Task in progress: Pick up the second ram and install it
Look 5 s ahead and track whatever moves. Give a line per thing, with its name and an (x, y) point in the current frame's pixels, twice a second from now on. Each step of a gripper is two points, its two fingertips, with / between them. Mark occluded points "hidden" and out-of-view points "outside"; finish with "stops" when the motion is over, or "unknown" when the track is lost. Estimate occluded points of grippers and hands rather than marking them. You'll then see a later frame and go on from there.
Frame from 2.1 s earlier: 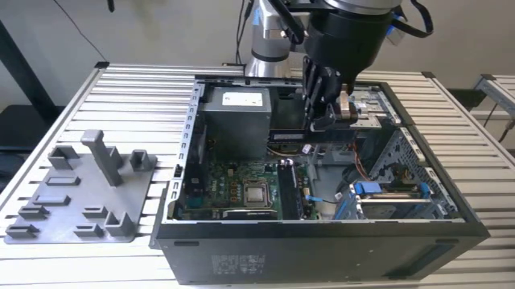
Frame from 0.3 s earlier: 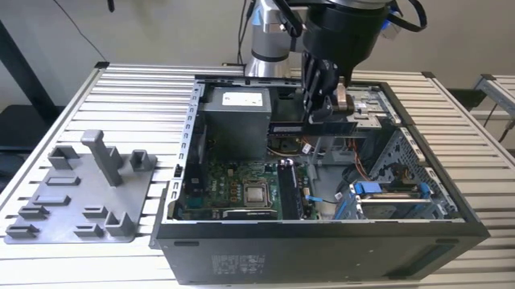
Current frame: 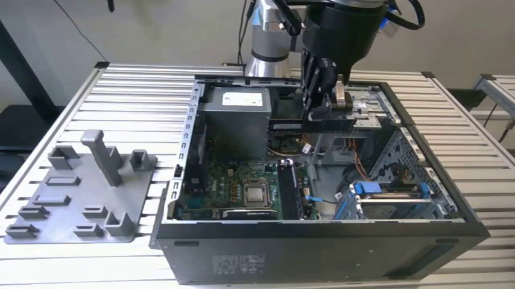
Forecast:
black RAM stick: (311, 126) (310, 122) (309, 118) (308, 114) (307, 112) (307, 110) stops
gripper: (307, 125)/(308, 127) (307, 120)/(307, 122) (307, 117)/(308, 118) (306, 113)/(307, 115) (305, 111)/(306, 113) (304, 110)/(305, 112) (303, 108)/(304, 109) stops

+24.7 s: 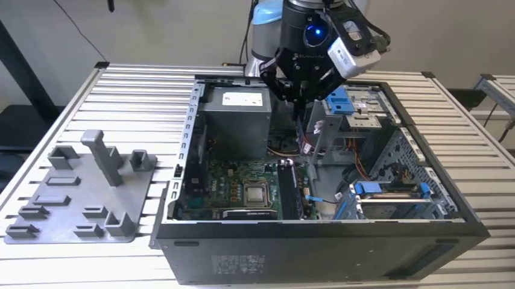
black RAM stick: (299, 119) (298, 122) (297, 125) (296, 128) (296, 131) (295, 134) (295, 137) (295, 140) (294, 143) (294, 145) (293, 147)
gripper: (298, 117)/(296, 117) (297, 118)/(295, 118) (297, 121)/(294, 121) (296, 124)/(294, 124) (296, 127)/(294, 127) (296, 129)/(293, 129) (295, 131)/(293, 131) (294, 133)/(292, 133) (294, 135)/(292, 135) stops

